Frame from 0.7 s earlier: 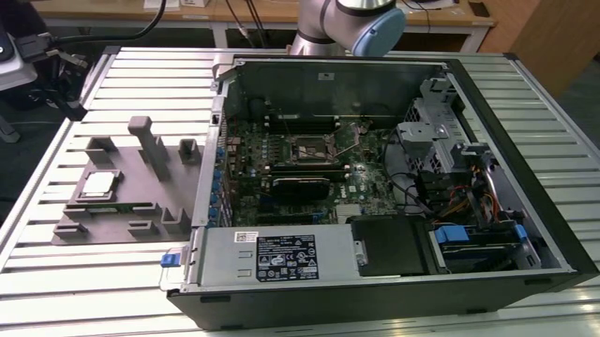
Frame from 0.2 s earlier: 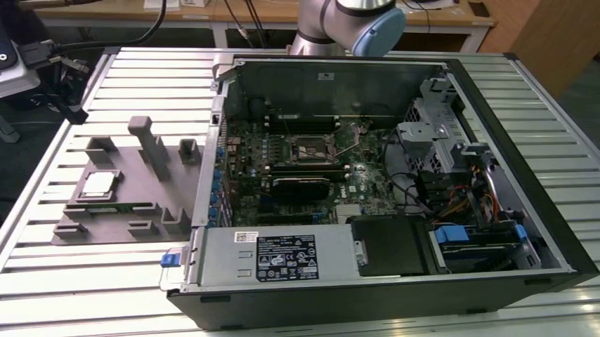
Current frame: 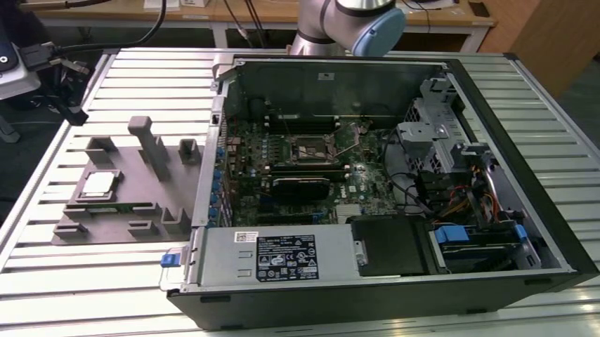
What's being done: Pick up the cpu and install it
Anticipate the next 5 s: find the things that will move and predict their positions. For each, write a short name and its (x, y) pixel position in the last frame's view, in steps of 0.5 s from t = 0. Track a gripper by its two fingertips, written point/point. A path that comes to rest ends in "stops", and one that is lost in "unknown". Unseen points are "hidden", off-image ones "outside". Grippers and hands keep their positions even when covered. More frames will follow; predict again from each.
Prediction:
gripper: (82, 121)/(82, 121) (83, 125)/(83, 125) (84, 127)/(84, 127) (85, 130)/(85, 130) (85, 130)/(85, 130) (86, 131)/(85, 131) stops

